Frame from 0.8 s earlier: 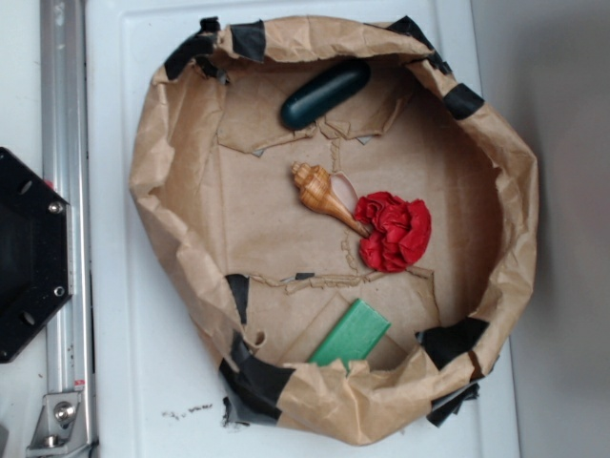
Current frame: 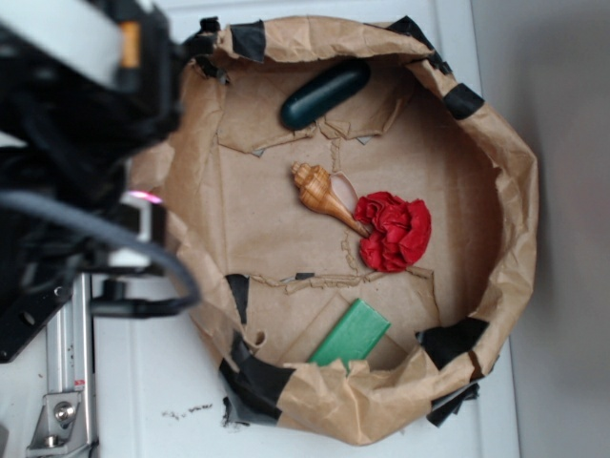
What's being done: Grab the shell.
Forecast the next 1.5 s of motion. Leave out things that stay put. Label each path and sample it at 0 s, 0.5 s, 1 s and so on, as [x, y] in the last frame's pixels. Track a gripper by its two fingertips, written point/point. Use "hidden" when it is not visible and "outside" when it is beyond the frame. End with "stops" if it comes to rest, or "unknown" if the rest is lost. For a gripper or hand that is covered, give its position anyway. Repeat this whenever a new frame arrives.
black robot gripper: [84, 129]/[172, 129] [236, 125]/[324, 142] [284, 158]/[360, 179] [290, 181]/[357, 200]

